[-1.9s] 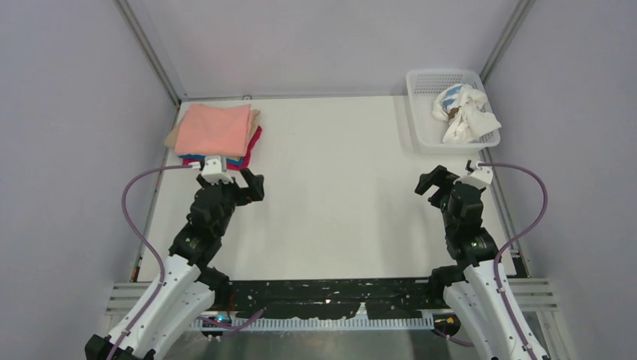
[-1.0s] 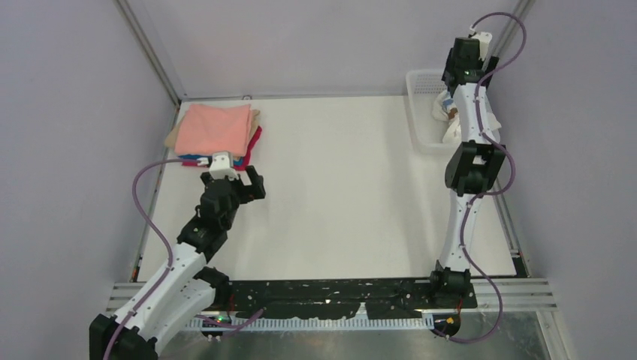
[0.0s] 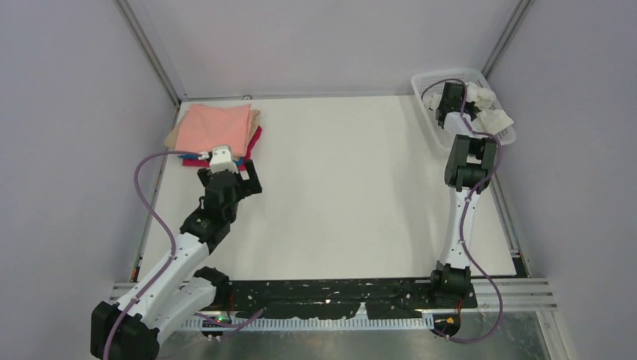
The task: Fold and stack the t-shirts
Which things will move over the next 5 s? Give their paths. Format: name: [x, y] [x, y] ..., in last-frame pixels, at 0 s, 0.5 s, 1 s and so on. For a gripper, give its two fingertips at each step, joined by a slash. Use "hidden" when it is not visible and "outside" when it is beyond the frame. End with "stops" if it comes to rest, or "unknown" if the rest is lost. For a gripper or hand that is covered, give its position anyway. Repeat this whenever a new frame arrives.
white t-shirt with blue and brown print: [472, 111] [472, 104] [436, 61] [357, 90] [300, 160] [311, 185] [311, 185] [309, 185] [303, 185] [310, 181] [320, 162]
robot's left gripper: [224, 178]/[253, 172] [223, 176]/[252, 171] [228, 181]/[256, 176] [237, 185]/[263, 181] [243, 189]/[269, 185] [248, 197]/[274, 191] [249, 219]/[269, 213] [263, 208]/[263, 208] [260, 203]/[260, 203] [250, 190]/[250, 190] [186, 151]/[186, 151]
robot's right gripper: [478, 111]/[478, 110] [476, 97]/[478, 95] [478, 32]/[482, 31] [368, 66]/[370, 64] [330, 152]/[348, 147] [368, 171]/[396, 169] [355, 192]/[381, 188] [347, 201]/[370, 191] [325, 205]/[340, 197] [344, 187]/[345, 187] [407, 118]/[408, 118]

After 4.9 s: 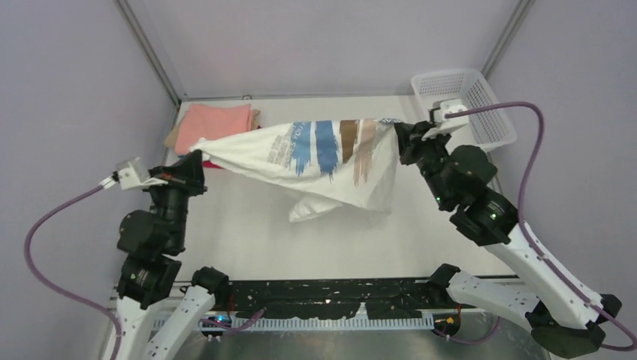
white t-shirt with blue and brown print: [318, 161] [333, 169] [353, 173] [340, 169] [340, 169] [339, 168] [328, 164] [317, 160] [328, 192] [338, 217] [336, 218]
robot's left gripper: [196, 151]/[196, 151] [172, 159]/[172, 159] [232, 152]/[232, 152] [247, 185]/[247, 185] [250, 183]/[250, 183] [251, 182]/[251, 182] [250, 182]/[250, 182] [214, 145]/[214, 145] [122, 169]/[122, 169] [140, 168]/[140, 168] [236, 157]/[236, 157]
robot's right gripper: [397, 123]/[398, 123] [443, 128]/[443, 127] [411, 116]/[412, 115] [349, 131]/[370, 127] [407, 156]/[434, 164] [408, 188]/[425, 196] [416, 189]/[416, 190] [454, 115]/[455, 116] [559, 123]/[560, 123] [561, 136]/[563, 136] [448, 141]/[448, 141]

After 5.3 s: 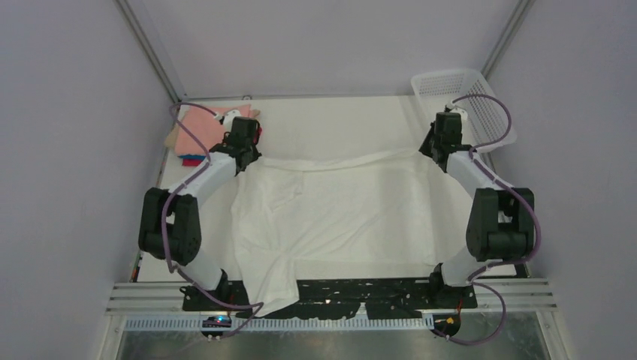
white t-shirt with blue and brown print: [334, 219] [334, 219] [334, 219] [334, 219] [334, 219] [334, 219] [333, 213] [331, 207] stops
robot's left gripper: [247, 155]/[250, 154] [240, 153]/[266, 141] [259, 201]/[280, 194] [271, 206]/[279, 202] [277, 203]/[277, 203] [278, 186]/[278, 186] [278, 116]/[278, 116] [267, 88]/[288, 76] [258, 109]/[282, 98] [266, 183]/[291, 177] [267, 195]/[292, 188]
robot's right gripper: [425, 146]/[430, 148] [403, 125]/[431, 133] [381, 178]/[407, 183] [378, 197]/[403, 201] [378, 201]/[404, 205] [379, 204]/[405, 208] [379, 205]/[405, 207] [380, 207]/[405, 210] [383, 202]/[409, 206] [351, 145]/[375, 151] [342, 145]/[365, 144]

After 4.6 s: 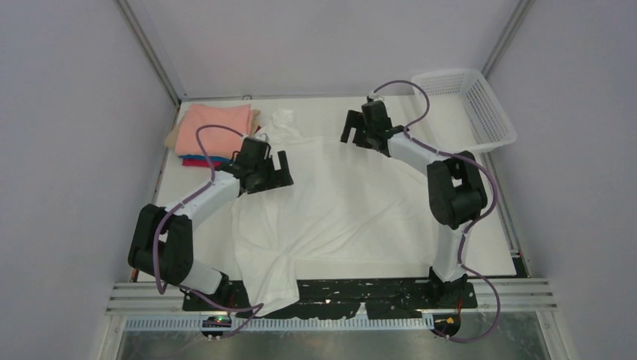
white t-shirt with blue and brown print: [332, 205] [332, 205] [332, 205] [332, 205] [332, 205] [334, 200] [335, 195] [336, 193] stops
robot's left gripper: [267, 187]/[292, 181] [266, 198]/[291, 192] [261, 199]/[286, 193] [260, 199]/[285, 192] [260, 191]/[285, 184] [264, 184]/[289, 179] [271, 172]/[295, 167] [269, 157]/[294, 153] [254, 166]/[280, 161] [266, 171]/[290, 165] [274, 153]/[297, 145]
robot's right gripper: [343, 137]/[366, 142] [345, 149]/[368, 148] [364, 137]/[388, 137] [371, 117]/[395, 117] [377, 156]/[403, 158] [385, 180]/[410, 186] [391, 162]/[415, 170] [389, 161]/[414, 167] [386, 170]/[412, 174] [390, 170]/[415, 175] [391, 166]/[416, 172]

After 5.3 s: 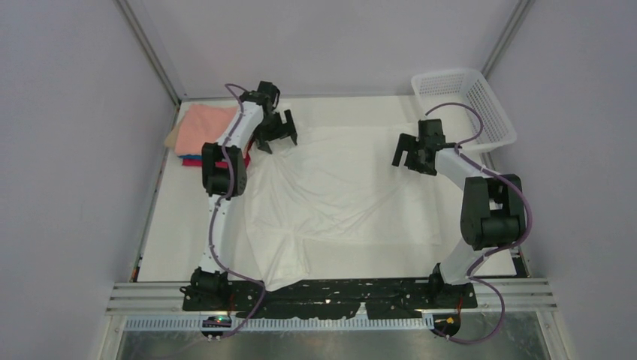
white t-shirt with blue and brown print: [336, 187] [336, 187] [336, 186] [336, 186] [336, 186] [336, 186] [336, 186] [336, 183] [336, 177] [336, 169] [336, 165]
robot's left gripper: [274, 151]/[296, 143] [267, 152]/[294, 148] [245, 266]/[274, 269] [272, 287]/[272, 287] [278, 282]/[278, 282] [282, 277]/[282, 277] [283, 272]/[283, 272] [290, 246]/[290, 246] [282, 199]/[282, 199] [278, 175]/[278, 175] [279, 155]/[279, 155]
robot's right gripper: [394, 164]/[419, 170] [397, 162]/[423, 168] [402, 181]/[427, 190] [414, 182]/[439, 195] [420, 223]/[443, 243] [421, 230]/[437, 250] [426, 235]/[426, 236] [427, 233]/[428, 234] [423, 203]/[424, 203] [425, 183]/[425, 183] [423, 169]/[423, 169]

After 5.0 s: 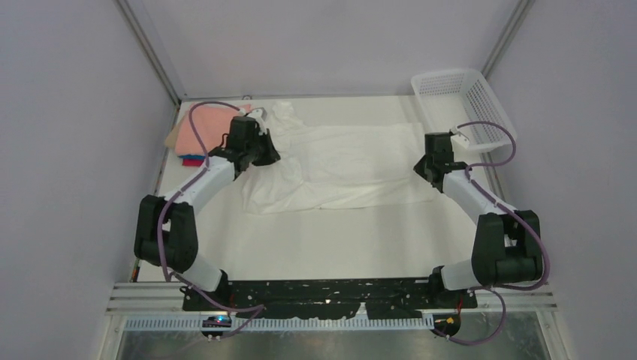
white t-shirt with blue and brown print: [336, 165] [336, 164] [336, 164] [336, 163] [335, 184] [334, 207] stops
robot's left gripper: [279, 156]/[279, 156] [266, 142]/[291, 139] [275, 190]/[298, 186] [274, 195]/[296, 189] [270, 218]/[292, 211] [265, 250]/[287, 241] [261, 234]/[285, 227] [267, 211]/[291, 205] stops
robot's right gripper: [423, 169]/[423, 169] [411, 147]/[434, 161] [388, 168]/[413, 175] [393, 179]/[415, 189] [402, 206]/[424, 221] [408, 224]/[430, 241] [412, 210]/[437, 223] [422, 207]/[436, 213] [423, 210]/[425, 211] [435, 212]/[435, 212] [438, 218]/[439, 218]

